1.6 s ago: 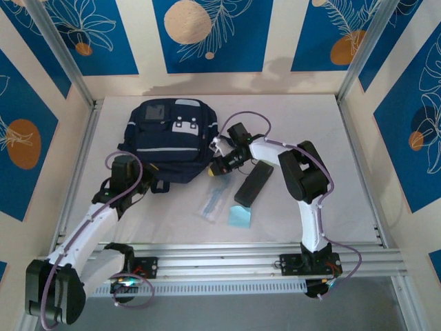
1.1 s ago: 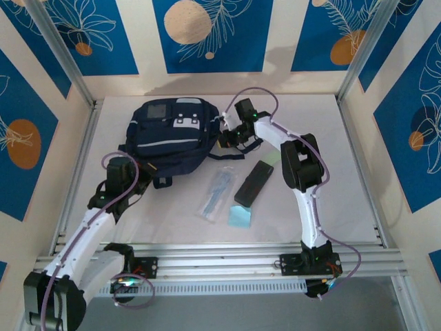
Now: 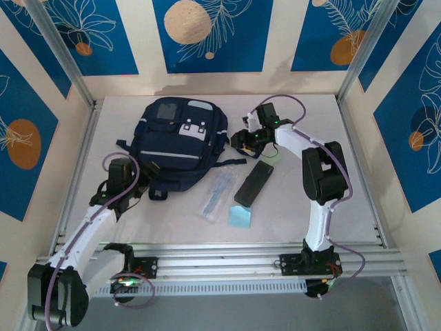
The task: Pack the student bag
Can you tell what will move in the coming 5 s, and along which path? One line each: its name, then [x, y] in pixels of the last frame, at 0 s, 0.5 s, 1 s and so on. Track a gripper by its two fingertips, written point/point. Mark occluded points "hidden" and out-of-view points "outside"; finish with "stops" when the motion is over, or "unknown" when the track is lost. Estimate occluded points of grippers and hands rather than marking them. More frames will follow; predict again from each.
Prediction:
navy blue backpack: [178, 143] [178, 143] [178, 142] [179, 140] [182, 136] [184, 134] [184, 135] [185, 135] [187, 134] [187, 129] [183, 128]
left gripper: [159, 168]/[155, 175] [166, 165]/[161, 172] [173, 163]/[168, 169] [176, 158]/[170, 164] [175, 152]/[170, 159] [174, 147]/[168, 154] [170, 144]/[165, 151] [177, 147]/[172, 154] [202, 159]/[195, 166] [201, 154]/[196, 161] [203, 152]/[199, 159]
right gripper: [231, 141]/[233, 146] [220, 141]/[222, 146] [209, 141]/[211, 147] [206, 138]/[208, 143] [207, 132]/[209, 137] [208, 132]/[210, 137] [207, 140]/[210, 146] [214, 140]/[217, 146] [234, 128]/[235, 132] [238, 134]/[240, 138] [229, 144]/[230, 148]

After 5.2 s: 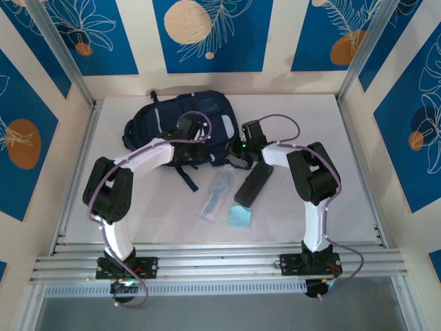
navy blue backpack: [181, 128] [179, 129] [179, 129] [183, 129] [186, 129] [192, 133] [195, 135] [195, 134] [195, 132] [193, 131] [189, 132]
left gripper: [206, 152]/[203, 159] [199, 157]/[194, 162] [196, 160]/[184, 164] [183, 160]/[175, 165] [177, 158]/[173, 165] [195, 150]/[192, 157] [204, 148]/[201, 155] [197, 155]/[194, 161] [185, 155]/[183, 162] [179, 156]/[177, 162] [194, 155]/[192, 161]
right gripper: [225, 146]/[227, 150] [223, 148]/[224, 152] [223, 148]/[224, 152] [227, 144]/[228, 149] [230, 140]/[232, 145] [226, 140]/[232, 150] [219, 143]/[226, 152] [212, 146]/[214, 149] [220, 135]/[222, 138] [226, 129]/[229, 134] [225, 149]/[234, 161]

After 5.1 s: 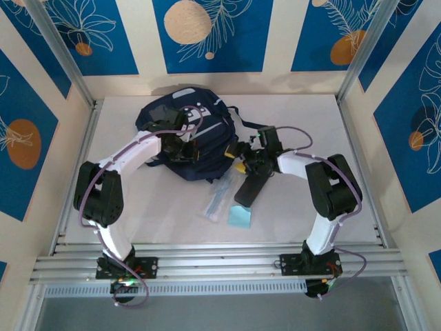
black pencil case: [254, 183] [254, 183] [254, 183] [254, 183] [254, 183] [254, 183] [254, 183] [256, 181] [262, 175] [268, 169] [256, 157]
left gripper: [198, 154]/[196, 161] [197, 160]/[194, 166] [180, 162]/[177, 168] [169, 154]/[166, 161] [159, 145]/[157, 152] [157, 140]/[154, 149] [191, 151]/[186, 163] [202, 151]/[197, 162] [202, 148]/[197, 156] [201, 144]/[198, 151] [198, 136]/[196, 141]
right gripper: [225, 154]/[235, 168] [216, 165]/[219, 170] [217, 164]/[220, 167] [214, 161]/[220, 167] [210, 158]/[220, 166] [215, 153]/[235, 165] [233, 169]/[262, 182] [240, 176]/[270, 191] [248, 171]/[272, 184] [257, 166]/[275, 177] [246, 155]/[260, 166]

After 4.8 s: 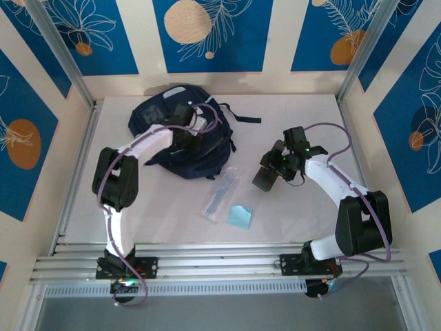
black pencil case: [271, 165] [238, 148] [205, 130] [196, 132] stops
blue ruler set in clear pouch: [220, 194] [220, 194] [220, 195] [221, 195] [221, 195] [221, 195] [222, 194] [223, 194] [238, 174] [219, 159] [203, 148]
left gripper: [201, 143]/[198, 148] [195, 128]/[193, 133] [189, 114]/[189, 119] [189, 114]/[188, 119] [189, 116]/[188, 121] [189, 119]/[189, 124] stops
right gripper: [261, 163]/[276, 174] [229, 146]/[243, 157] [197, 128]/[209, 141] [198, 124]/[210, 141] [209, 145]/[230, 159] [223, 178]/[251, 186] [229, 179]/[243, 185] [237, 179]/[242, 183] [243, 147]/[246, 150] [231, 136]/[233, 140] [220, 128]/[223, 134]

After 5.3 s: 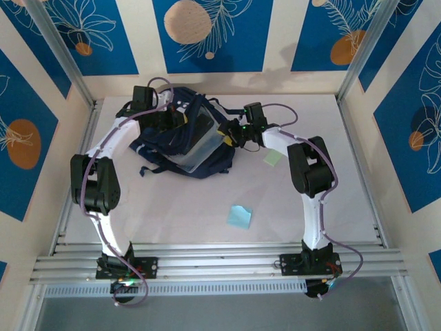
blue ruler set in clear pouch: [202, 148] [198, 150] [198, 148] [195, 138] [193, 136] hidden hidden hidden hidden hidden hidden
left gripper: [186, 119]/[185, 124] [187, 121]/[186, 126] [186, 116]/[185, 121] [186, 114]/[185, 119] [186, 114]/[186, 119] [187, 114]/[186, 119] [183, 122]/[181, 127] [175, 134]/[173, 140] [167, 146]/[164, 152] [164, 149]/[161, 156] [161, 152]/[158, 159]
right gripper: [217, 131]/[225, 141] [212, 144]/[214, 148] [209, 136]/[212, 139] [205, 127]/[207, 130] [205, 129]/[207, 132] [198, 128]/[200, 131] [200, 132]/[205, 137] [209, 138]/[218, 146] [218, 144]/[232, 154] [222, 146]/[237, 158] [222, 146]/[237, 158]

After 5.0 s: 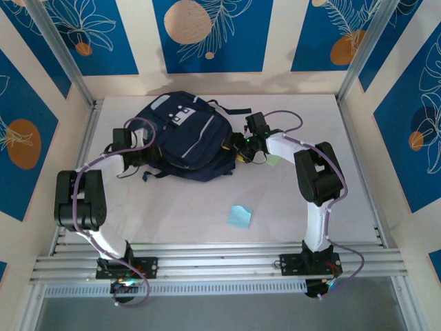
left gripper: [161, 152]/[158, 159] [162, 159]/[159, 165] [175, 165]/[173, 170] [188, 170]/[187, 176] [206, 167]/[204, 173] [176, 152]/[173, 159] [166, 146]/[163, 153] [172, 148]/[168, 155] [176, 153]/[172, 160] stops

